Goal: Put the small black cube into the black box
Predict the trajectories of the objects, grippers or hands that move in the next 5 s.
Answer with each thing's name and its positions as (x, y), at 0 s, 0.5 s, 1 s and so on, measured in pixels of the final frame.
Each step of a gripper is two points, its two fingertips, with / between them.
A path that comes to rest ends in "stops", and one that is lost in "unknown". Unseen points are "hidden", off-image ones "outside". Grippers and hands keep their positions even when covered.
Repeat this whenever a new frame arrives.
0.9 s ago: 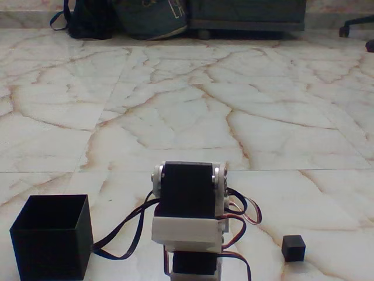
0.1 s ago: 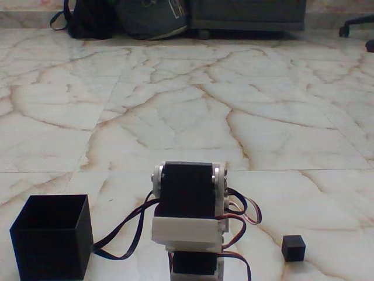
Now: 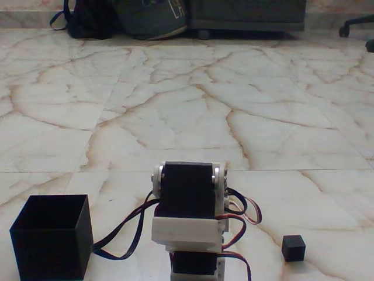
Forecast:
small black cube: (293, 248) (293, 248) (293, 248) (293, 248) (297, 246) (254, 199) hidden (93, 167) (63, 193) hidden hidden
gripper: outside (219, 230)/(219, 232) (266, 225)/(268, 230) (298, 244)/(299, 249) (301, 252)/(301, 254) (255, 206)/(255, 208) (182, 174)/(183, 176) (102, 174)/(102, 177) (61, 202)/(60, 205) (59, 200)/(58, 204) (192, 219)/(192, 224)

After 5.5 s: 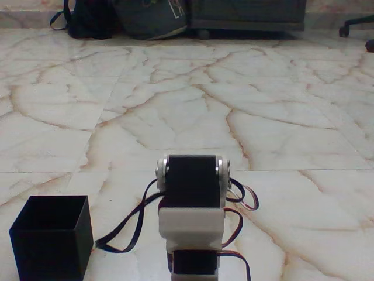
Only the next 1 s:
gripper: (198, 272)/(198, 278) outside outside

